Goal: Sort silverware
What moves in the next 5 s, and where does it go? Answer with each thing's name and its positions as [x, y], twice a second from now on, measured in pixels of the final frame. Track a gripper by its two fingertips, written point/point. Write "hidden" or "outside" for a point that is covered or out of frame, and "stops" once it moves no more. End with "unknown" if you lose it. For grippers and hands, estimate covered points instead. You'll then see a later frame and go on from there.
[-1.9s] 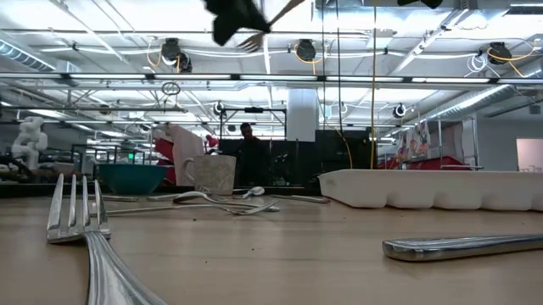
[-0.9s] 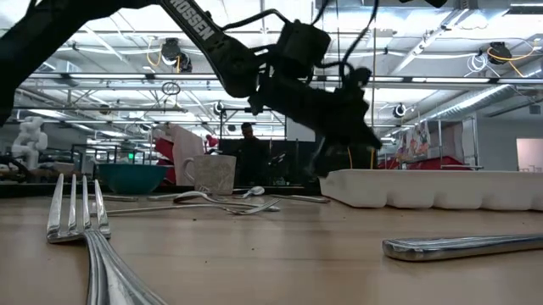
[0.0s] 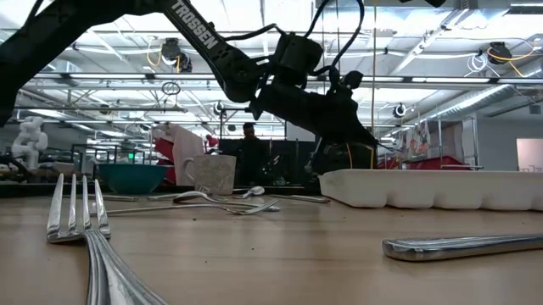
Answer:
silver fork: [378, 146] [383, 165] [384, 173] [385, 173] [389, 173] [396, 168] [402, 161] [403, 156] [399, 143] [397, 124] [402, 114]
white cutlery tray: [438, 190] [445, 190] [449, 190] stops
robot's left gripper: [379, 143]/[379, 143] [387, 170]/[387, 170] [391, 171]/[390, 174] [397, 166]/[396, 169] [392, 173]/[391, 175] [390, 158]/[389, 161] [403, 157]/[402, 160] [390, 159]/[388, 161] [396, 132]/[395, 134] [372, 141]/[371, 143] [401, 98]/[401, 99]
robot's right gripper: outside/[398, 1] outside/[399, 1] outside outside outside outside outside/[407, 1] outside/[408, 2] [420, 28]/[416, 42] [442, 25]/[439, 43] [452, 20]/[451, 36]

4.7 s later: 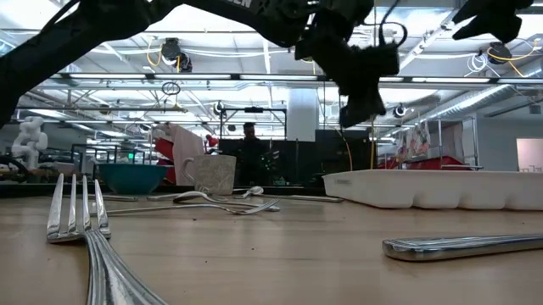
silver fork: [397, 116] [406, 112] [398, 98] [409, 78] hidden hidden hidden hidden hidden hidden hidden
robot's left gripper: [387, 109]/[387, 111] [394, 111]/[393, 113] [389, 100]/[388, 101] [402, 73]/[402, 74] [402, 84]/[402, 91] [358, 135]/[357, 144] [318, 33]/[324, 32] outside outside outside [250, 12]/[251, 4]
robot's right gripper: [450, 23]/[451, 38] [462, 25]/[459, 40] [450, 61]/[451, 78] [440, 56]/[441, 74] [446, 60]/[446, 78] [453, 68]/[454, 85] [413, 114]/[429, 129] [410, 156]/[432, 166] [393, 168]/[415, 177] [357, 135]/[374, 151] [341, 91]/[354, 105]

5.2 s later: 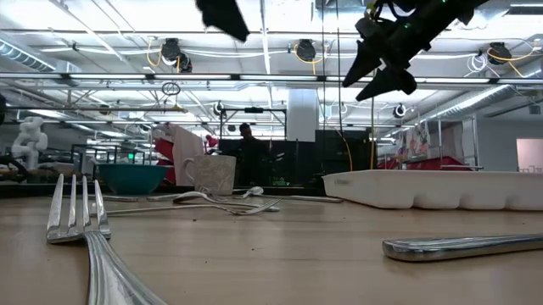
curved silver utensil: [187, 197] [187, 197] [187, 197] [187, 197] [187, 197] [190, 187] [211, 148] [271, 99] [326, 63] [363, 82] [400, 101]
robot's left gripper: [245, 42]/[247, 36] [221, 80]/[228, 66] [176, 130]/[189, 124] [180, 174]/[193, 169] [185, 195]/[198, 194] [199, 200]/[202, 199] [219, 144]/[221, 142] [278, 68]/[280, 65] [347, 62]/[349, 59] [390, 85]/[392, 82] [404, 102]/[406, 99]
robot's right gripper: [342, 86]/[355, 99] [324, 89]/[335, 101] [323, 96]/[335, 108] [324, 97]/[335, 109] [325, 97]/[335, 110] [326, 97]/[336, 110] [336, 67]/[345, 83] [379, 40]/[387, 58] [404, 21]/[411, 41] stops

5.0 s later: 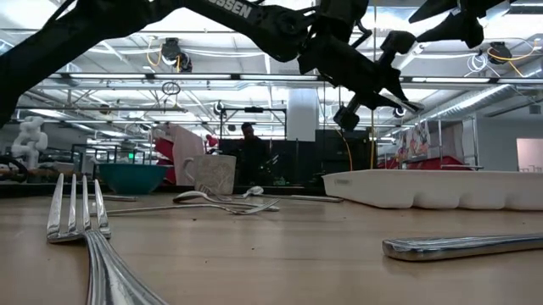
curved silver utensil: [400, 101] [414, 125] [423, 148] [425, 161] hidden hidden hidden hidden hidden hidden hidden
robot's left gripper: [404, 102]/[406, 99] [419, 123]/[421, 120] [430, 150]/[433, 147] [430, 162]/[432, 158] [438, 177]/[440, 174] [437, 182]/[443, 174] [439, 168]/[447, 155] [434, 76]/[440, 62] outside outside outside
robot's right gripper: [406, 24]/[413, 41] [407, 28]/[414, 45] [407, 31]/[414, 47] [408, 31]/[414, 47] [408, 31]/[414, 46] [408, 30]/[413, 45] [408, 28]/[413, 44] outside/[427, 6] [407, 44]/[417, 48] [314, 106]/[325, 107] [291, 130]/[303, 135]

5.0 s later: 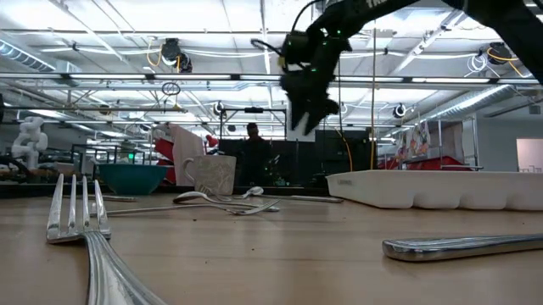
silver spoon: hidden hidden hidden hidden hidden hidden hidden hidden [541, 200] [541, 206] [541, 215]
robot's right gripper: [291, 130]/[303, 135] [440, 103]/[445, 122] outside outside outside outside outside outside outside outside outside

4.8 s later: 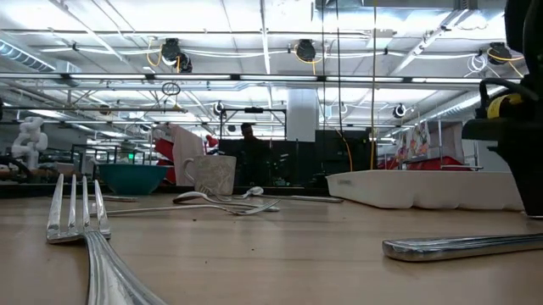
silver spoon: [541, 215] [540, 215] [531, 207] [518, 200] [483, 189] [421, 153] [364, 133] [366, 161] [370, 173] hidden hidden
robot's right gripper: outside outside outside [494, 197]/[494, 197] [455, 186]/[455, 186] [362, 127]/[362, 127] [351, 111]/[351, 111] [350, 150]/[350, 150] [361, 171]/[361, 171] [354, 177]/[358, 179] [344, 140]/[356, 148]

